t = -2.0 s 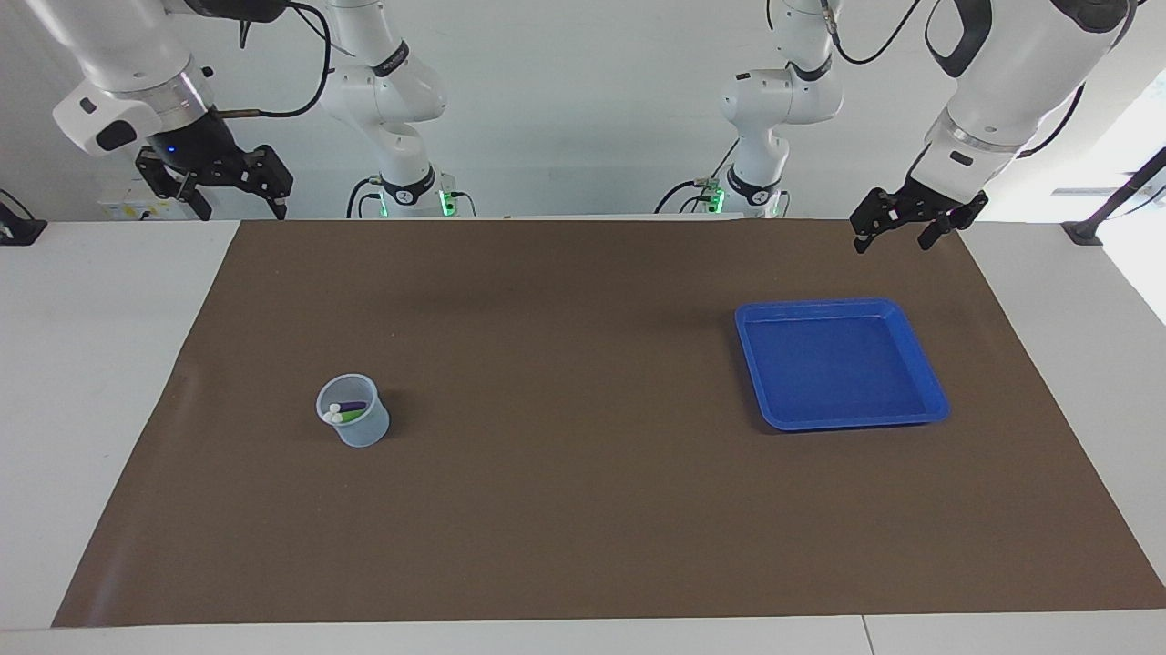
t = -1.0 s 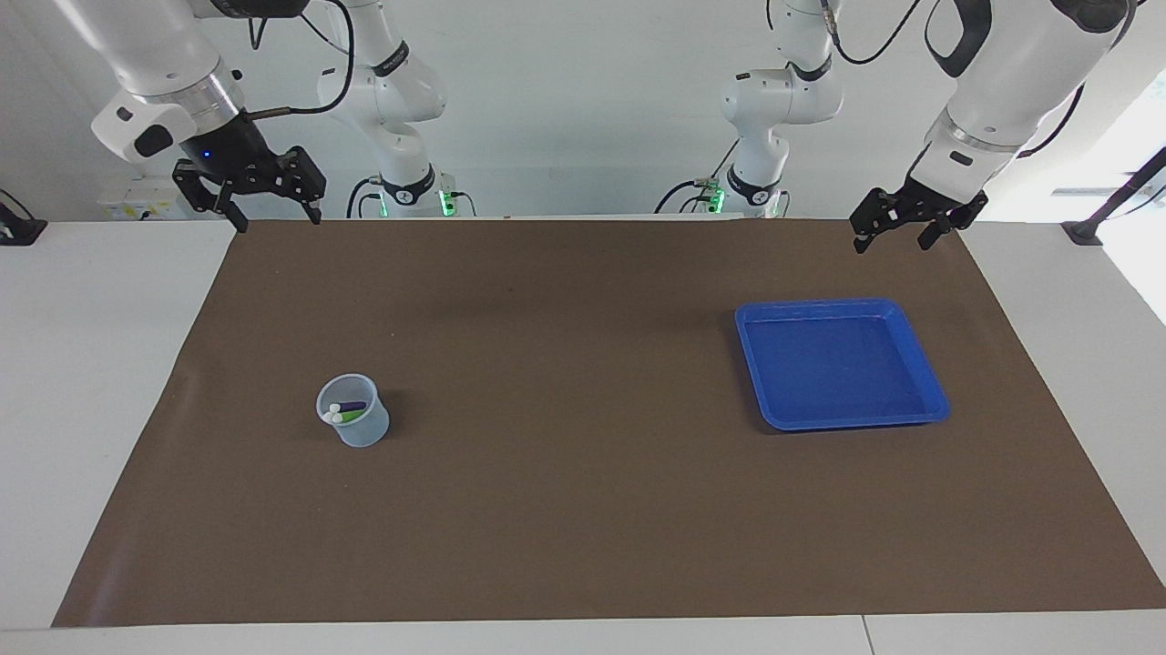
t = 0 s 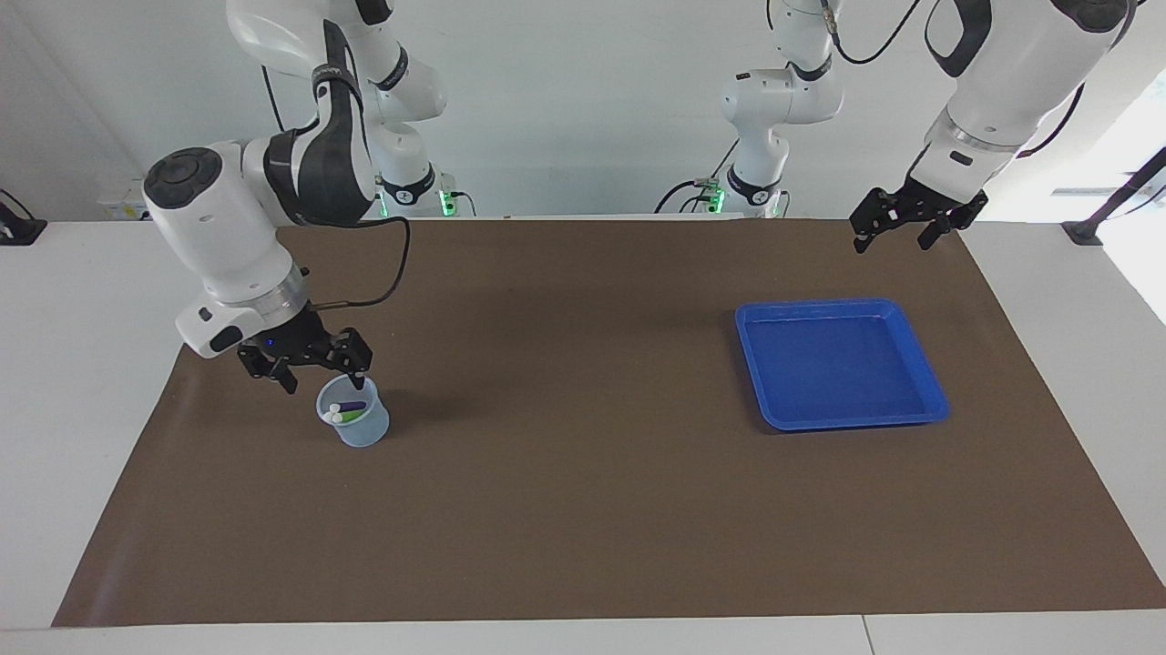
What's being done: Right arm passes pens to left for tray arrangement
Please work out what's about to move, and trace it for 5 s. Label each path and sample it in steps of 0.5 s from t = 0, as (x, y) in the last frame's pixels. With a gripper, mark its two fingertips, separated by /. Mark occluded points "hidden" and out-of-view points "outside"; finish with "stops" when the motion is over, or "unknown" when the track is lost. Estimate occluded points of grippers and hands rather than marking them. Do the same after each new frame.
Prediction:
purple pen: (348, 406) (348, 406) (348, 406) (348, 406) (348, 406) (348, 406) (348, 406) (347, 403) (339, 375) (351, 338) (445, 316)
robot's left gripper: (863, 247)/(922, 244) (857, 247)/(918, 244) (856, 247)/(916, 244) (856, 246)/(916, 243) (856, 244)/(916, 241) (856, 244)/(916, 241) (856, 244)/(916, 241) (856, 244)/(916, 241) (856, 244)/(916, 240) (851, 245)/(908, 240) (828, 253)/(861, 232)
robot's right gripper: (296, 390)/(359, 386) (308, 401)/(363, 399) (313, 407)/(362, 405) (320, 406)/(362, 404) (328, 406)/(354, 404) (325, 408)/(351, 406) (320, 410)/(345, 409) (329, 409)/(340, 409) (324, 390)/(335, 389) (317, 332)/(330, 330) (442, 311)/(452, 312)

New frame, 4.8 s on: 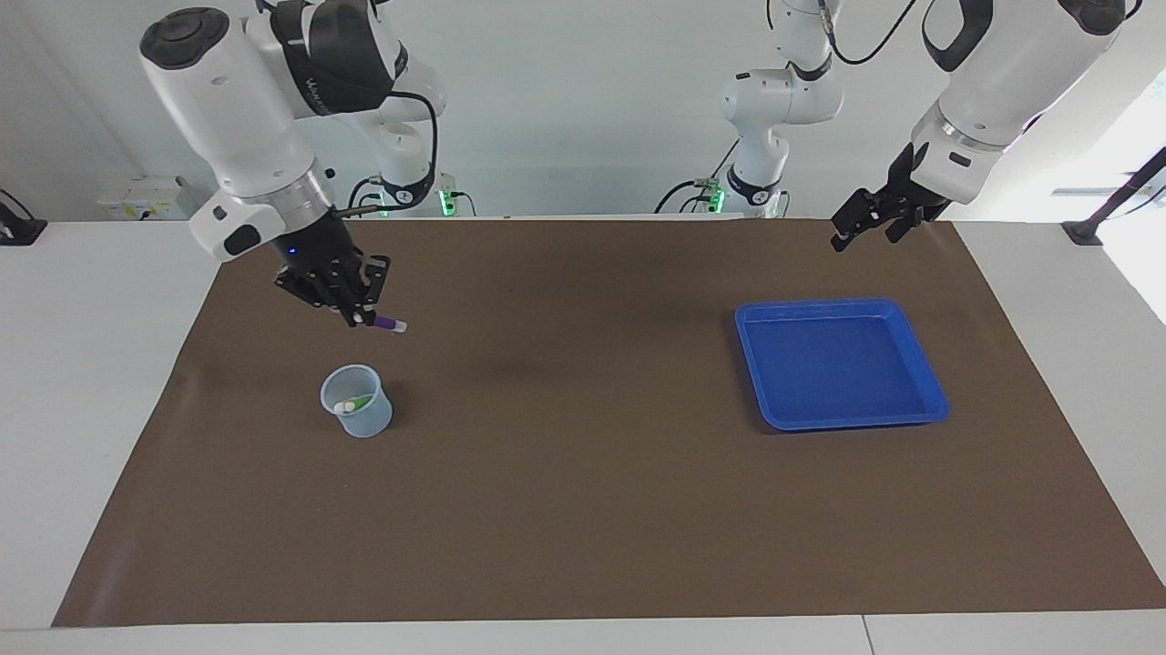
purple pen: (379, 322) (554, 307) (596, 300) (638, 292) (678, 286) stops
robot's left gripper: (834, 248)/(880, 234) (812, 261)/(823, 226) (768, 265)/(751, 218) (766, 287)/(731, 242) (726, 291)/(698, 253) (686, 290)/(665, 254) (682, 289)/(664, 259) (684, 299)/(666, 272) (676, 301)/(663, 279) (676, 299)/(666, 284) (678, 296)/(675, 290)
robot's right gripper: (397, 314)/(409, 314) (524, 298)/(532, 301) (636, 270)/(642, 273) stops

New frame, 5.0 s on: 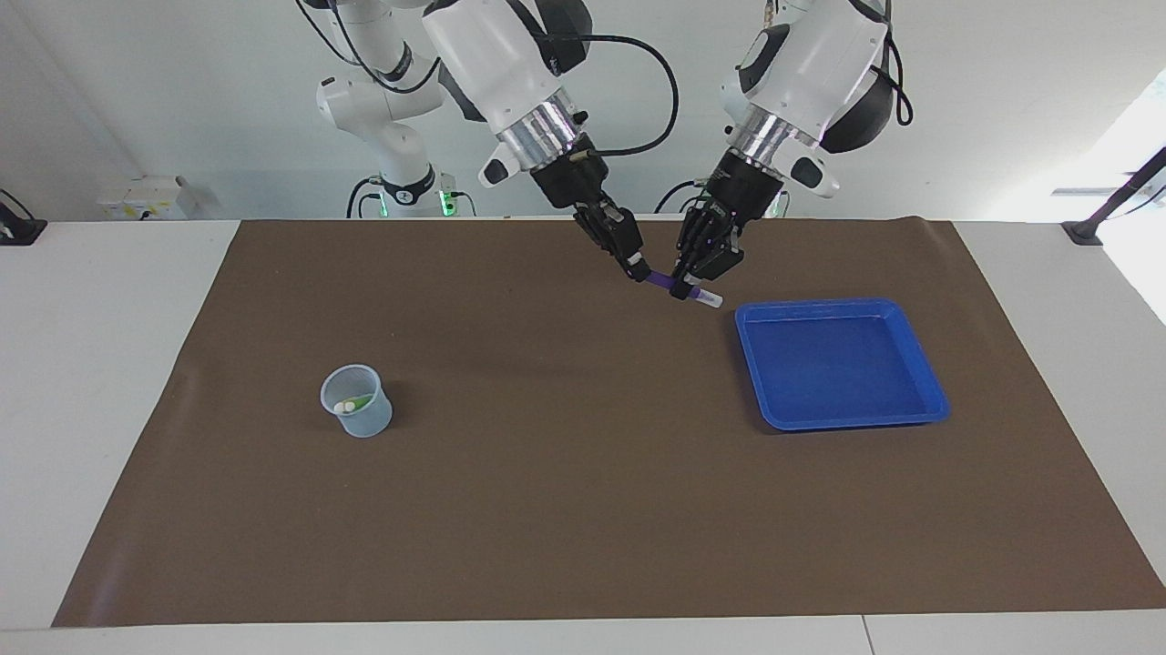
purple pen: (680, 287) (681, 287) (706, 296) (760, 308) (787, 321) (794, 343) (794, 352) stops
robot's left gripper: (678, 296)/(675, 290) (680, 297)/(676, 291) (723, 311)/(723, 305) (772, 317)/(778, 314) (787, 334)/(795, 334) (786, 350)/(794, 350) (786, 355)/(794, 355) (776, 354)/(809, 353) (773, 353)/(816, 351) (783, 345)/(827, 344) (791, 306)/(839, 300)
robot's right gripper: (639, 275)/(645, 277) (627, 272)/(643, 280) (515, 287)/(562, 289) (404, 351)/(464, 333) (353, 397)/(412, 364) (328, 416)/(378, 381) (338, 424)/(375, 396) stops

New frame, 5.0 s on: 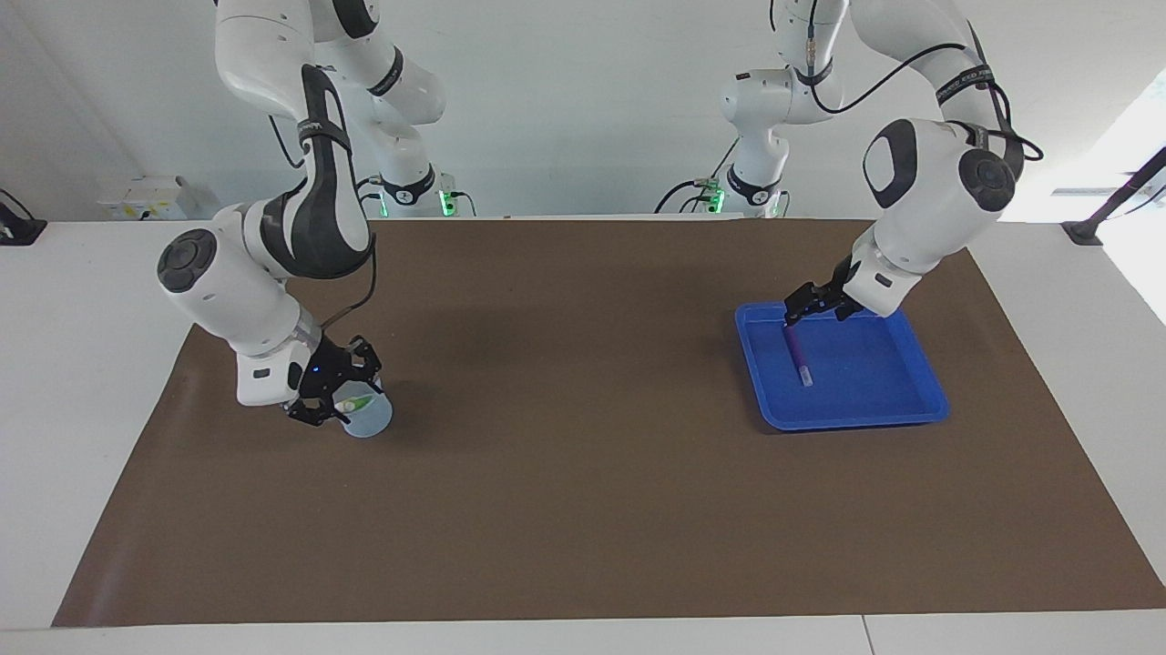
green pen: (359, 402) (359, 402) (359, 402) (359, 402) (358, 404) (357, 404) (352, 402) (343, 380) (426, 339) (515, 297) (616, 261)
robot's left gripper: (791, 304)/(838, 298) (756, 263)/(798, 250) (738, 254)/(761, 227) (742, 262)/(746, 226) (744, 264)/(746, 228) (746, 267)/(746, 230) (747, 268)/(746, 231) (747, 268)/(746, 231) stops
robot's right gripper: (345, 420)/(373, 394) (349, 418)/(373, 396) (345, 418)/(370, 395) (347, 417)/(368, 396) (349, 414)/(363, 400) (349, 413)/(363, 400) (349, 410)/(358, 402) (341, 384)/(351, 377) (336, 319)/(348, 314) (465, 286)/(476, 285) (587, 256)/(596, 256)

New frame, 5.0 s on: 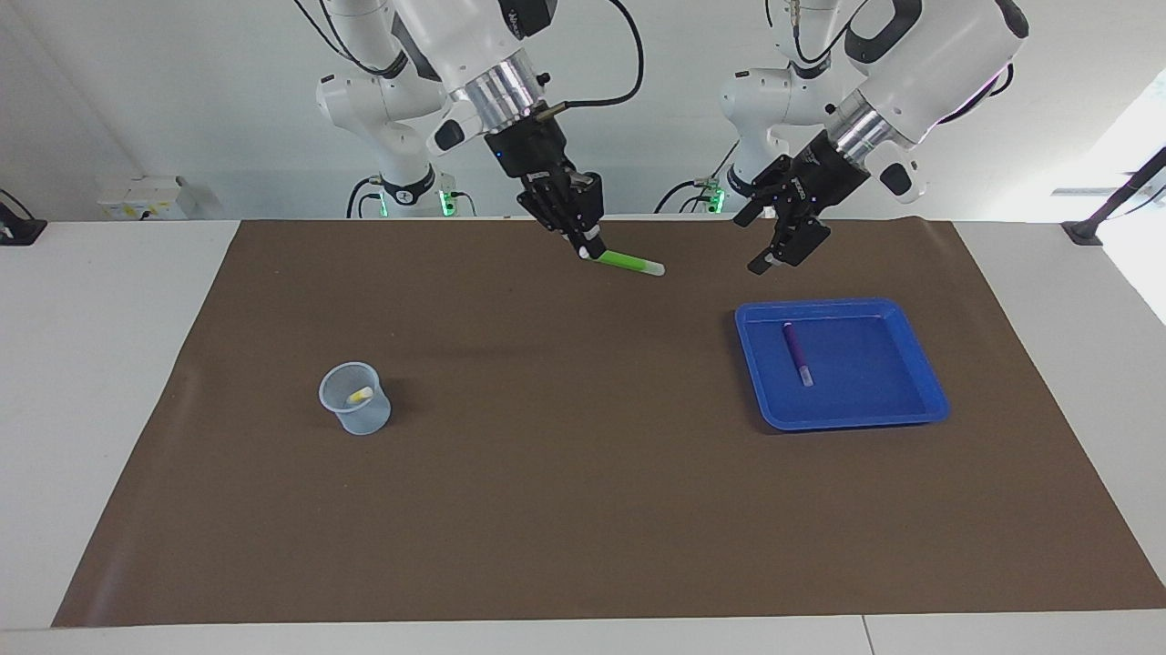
green pen: (621, 260) (662, 248) (674, 244) (671, 246) (665, 251) (665, 251) (663, 251) (661, 253) (661, 251) (667, 254) (706, 271)
robot's left gripper: (755, 269)/(742, 226) (722, 240)/(697, 196) (693, 238)/(663, 197) (692, 269)/(659, 229) (691, 280)/(661, 241) (689, 284)/(661, 247) (681, 280)/(662, 255) (671, 271)/(666, 263) (672, 271)/(667, 263) (682, 273)/(676, 266) (741, 302)/(737, 295)
robot's right gripper: (591, 255)/(600, 255) (637, 239)/(645, 240) (641, 237)/(648, 238) (635, 244)/(642, 245) (632, 244)/(639, 245) (632, 244)/(639, 245) (632, 244)/(639, 245) (630, 247)/(637, 247) (630, 246)/(637, 247) (603, 246)/(637, 248) (470, 288)/(527, 279)

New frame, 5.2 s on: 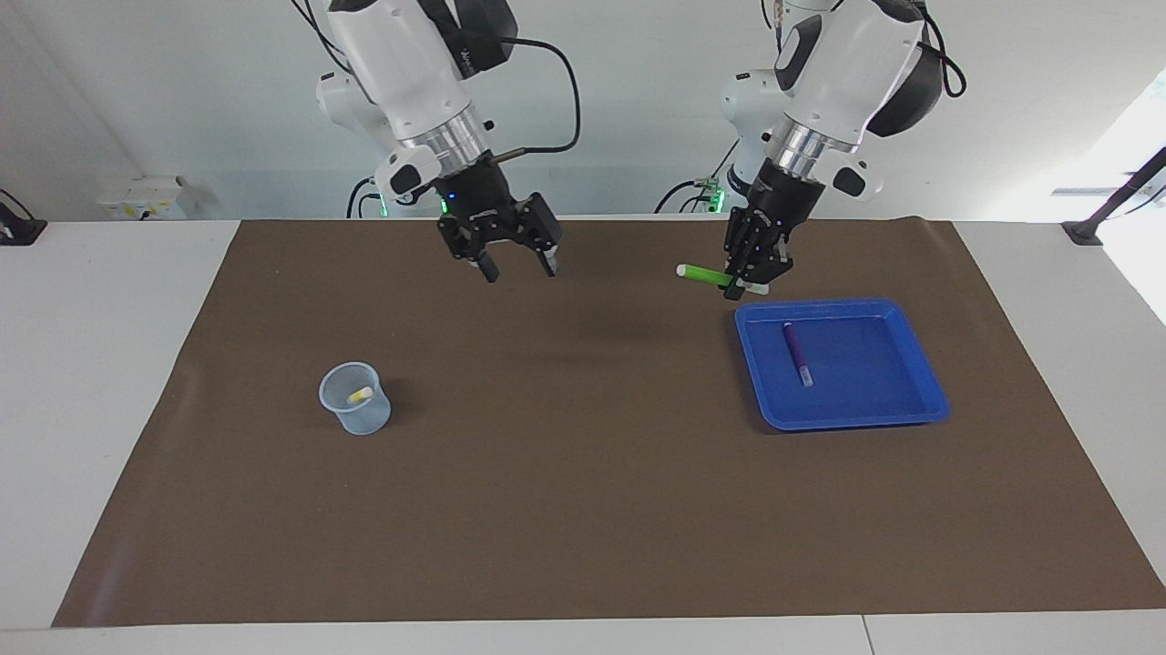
green pen: (722, 278) (817, 305) (831, 324) (845, 344) (845, 351) (840, 358) stops
yellow pen: (359, 395) (359, 395) (359, 395) (359, 395) (359, 395) (359, 395) (359, 395) (361, 393) (387, 375) (444, 340) (500, 305)
robot's left gripper: (761, 313)/(758, 306) (821, 322)/(824, 316) (845, 341)/(853, 340) (842, 357)/(850, 356) (842, 367)/(850, 367) (841, 367)/(852, 366) (829, 366)/(870, 361) (838, 360)/(880, 355) (855, 319)/(902, 315) (826, 283)/(865, 268) (809, 267)/(815, 232)
robot's right gripper: (419, 309)/(479, 296) (358, 394)/(417, 368) (350, 419)/(392, 394) (353, 416)/(388, 395) (354, 410)/(383, 393) (354, 409)/(382, 392) (354, 407)/(377, 393) (360, 403)/(371, 396) (353, 396)/(363, 390) (352, 348)/(364, 345) (475, 299)/(487, 299)

